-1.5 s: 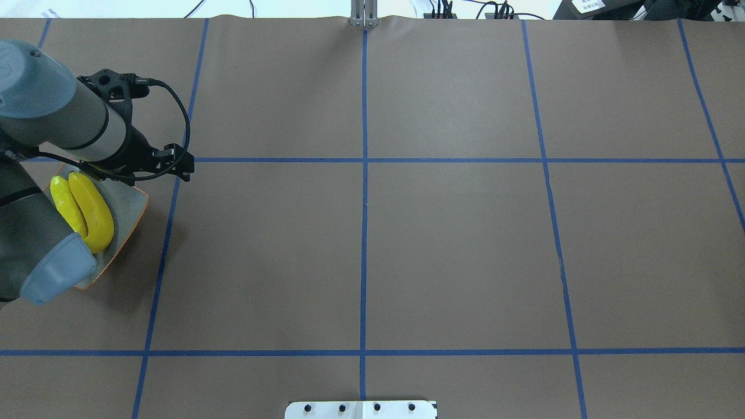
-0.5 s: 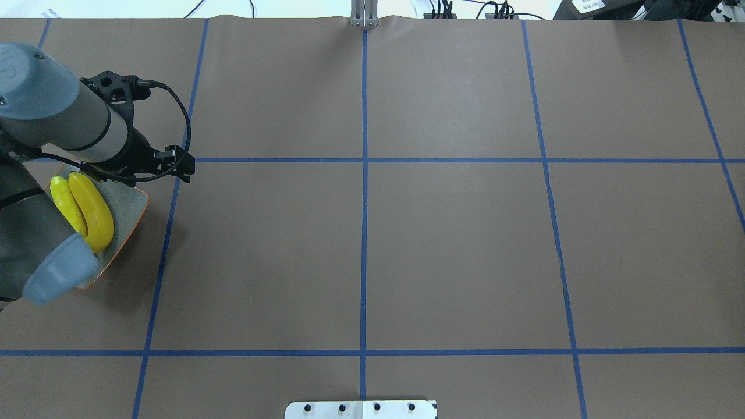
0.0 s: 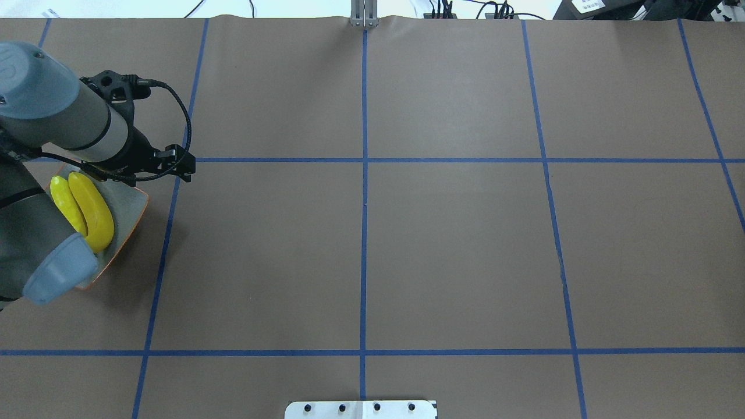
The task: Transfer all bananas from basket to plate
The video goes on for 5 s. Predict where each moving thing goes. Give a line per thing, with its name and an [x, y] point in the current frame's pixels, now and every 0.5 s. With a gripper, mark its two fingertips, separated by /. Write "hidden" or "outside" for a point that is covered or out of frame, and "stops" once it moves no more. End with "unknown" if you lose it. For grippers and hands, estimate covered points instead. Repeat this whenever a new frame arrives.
yellow banana: hidden hidden hidden hidden hidden [627, 123] [525, 126] [463, 137] [432, 147] [419, 150] [417, 153]
robot's left gripper: [138, 182]/[188, 178] [139, 181]/[190, 177] [140, 181]/[190, 177] [153, 174]/[202, 169] [207, 160]/[253, 153] [289, 154]/[333, 146] [338, 159]/[383, 152] [380, 161]/[425, 157] [392, 164]/[438, 161] [398, 172]/[443, 169] [402, 175]/[447, 173]
robot's right gripper: outside outside outside outside [721, 88]/[735, 91] [594, 84]/[609, 90] [499, 86]/[514, 93] [448, 98]/[463, 106] [417, 109]/[433, 117] [407, 109]/[423, 117] [403, 110]/[420, 118]

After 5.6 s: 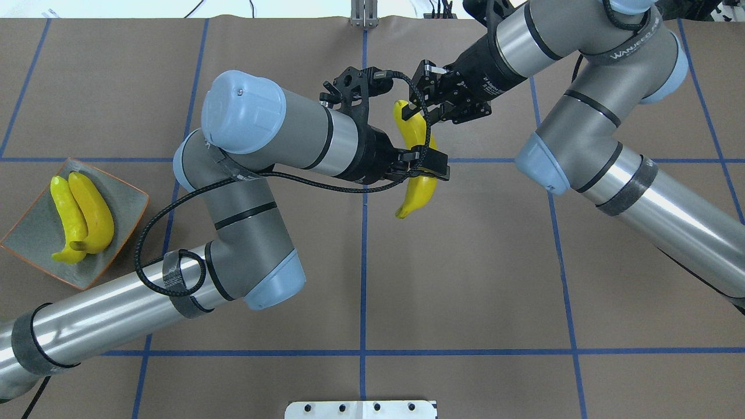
yellow banana: [418, 158] [417, 159] [414, 161] [388, 159] [247, 153] [135, 147] hidden hidden hidden hidden hidden
robot's left gripper: [405, 175]/[447, 173] [419, 175]/[440, 174] [419, 175]/[439, 172] [378, 171]/[397, 167] [259, 164]/[277, 160] [129, 160]/[152, 159] [24, 177]/[52, 182] outside/[10, 213] [7, 220]/[32, 230] [10, 226]/[34, 235] [14, 234]/[40, 244]
robot's right gripper: [404, 118]/[420, 125] [404, 119]/[420, 127] [401, 115]/[432, 130] [458, 96]/[493, 116] [520, 94]/[552, 112] [528, 96]/[561, 114] stops

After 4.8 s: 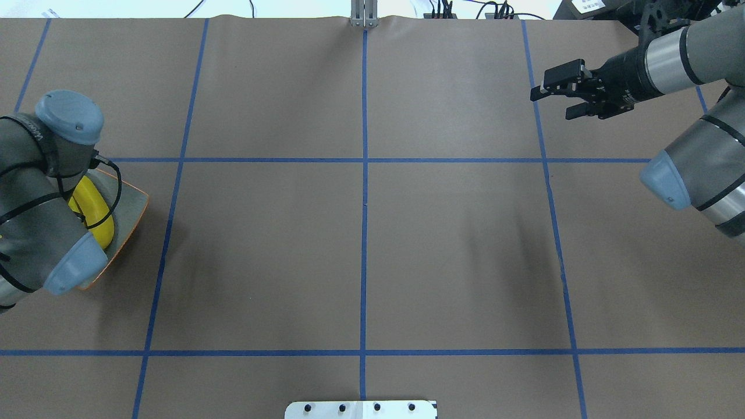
robot's left gripper: [13, 232]/[38, 241] [10, 231]/[50, 245] [24, 209]/[79, 229] [81, 172]/[135, 189] [137, 167]/[189, 178] [150, 172]/[202, 180] [158, 177]/[209, 185] [171, 187]/[221, 193] stops
robot's right gripper: [531, 98]/[564, 115] [530, 96]/[562, 113] [529, 95]/[561, 112] [578, 91]/[610, 110] [715, 133]/outside outside outside outside outside outside outside

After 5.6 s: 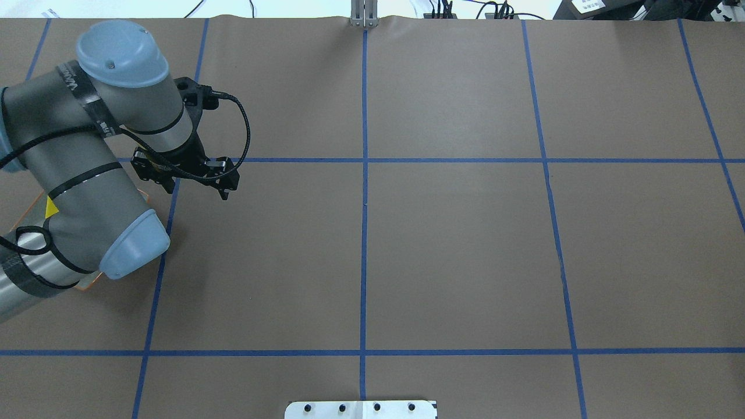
large yellow banana: hidden hidden hidden hidden hidden [741, 88] [648, 110] [513, 142] [451, 159] [416, 166] [405, 169]
robot's left gripper: [175, 190]/[225, 196] [177, 190]/[225, 196] [177, 190]/[226, 195] [179, 189]/[227, 195] [184, 186]/[231, 191] [211, 173]/[256, 174] [255, 152]/[297, 149] [303, 138]/[342, 131] [343, 140]/[382, 133] [365, 146]/[404, 136] [377, 149]/[417, 135]
robot's right gripper: outside outside outside outside outside outside [643, 134]/[658, 128] [501, 165]/[517, 163] [438, 180]/[454, 179] [410, 187]/[426, 186] [398, 192]/[414, 191]

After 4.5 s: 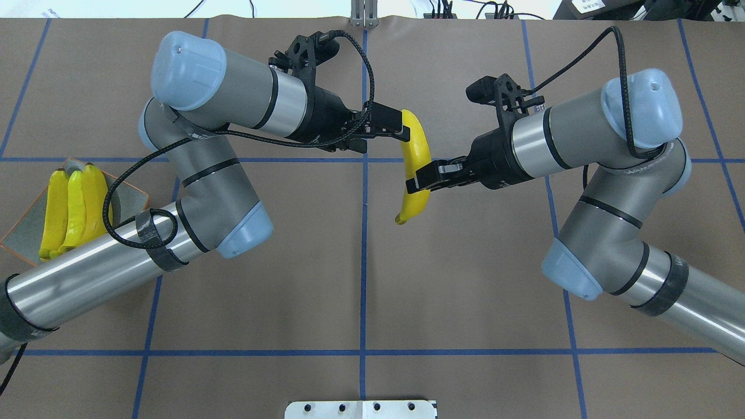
large yellow banana: [414, 166] [405, 170] [399, 163] [394, 160] [391, 161] [386, 163] [351, 168] [239, 174] [162, 191] [121, 216] [103, 220]
robot's left gripper: [366, 146]/[406, 136] [377, 149]/[417, 135] [380, 156]/[420, 142] [384, 160]/[422, 147] [393, 159]/[419, 150] [396, 160]/[415, 153] [344, 157]/[363, 150] [244, 161]/[266, 159] [150, 187]/[175, 191] [104, 204]/[129, 210] [90, 202]/[113, 208]
robot's right gripper: [409, 188]/[425, 187] [398, 192]/[414, 191] [391, 183]/[408, 182] [384, 185]/[401, 184] [383, 185]/[400, 184] [401, 193]/[434, 189] [481, 184]/[510, 183] [513, 162]/[544, 164] [534, 152]/[565, 157] [547, 150]/[579, 156] [549, 150]/[580, 156]

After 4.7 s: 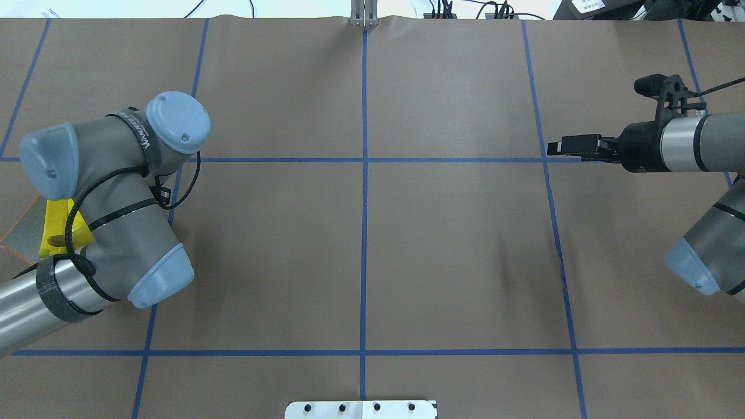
large yellow banana: [107, 223] [101, 219] [96, 213] [99, 201] [101, 199] stops
robot's left gripper: [99, 205]/[123, 210] [88, 201]/[111, 208] [84, 200]/[108, 207] [72, 192]/[123, 207] [74, 173]/[127, 191] [106, 155]/[161, 169] [102, 130]/[151, 140] [24, 102]/[68, 108] outside/[16, 111] outside outside
robot's right gripper: [548, 150]/[579, 156] [549, 150]/[580, 156] [551, 148]/[582, 154] [554, 146]/[585, 152] [560, 141]/[591, 148] [603, 122]/[635, 130] [660, 108]/[702, 108] [733, 128]/outside outside stops

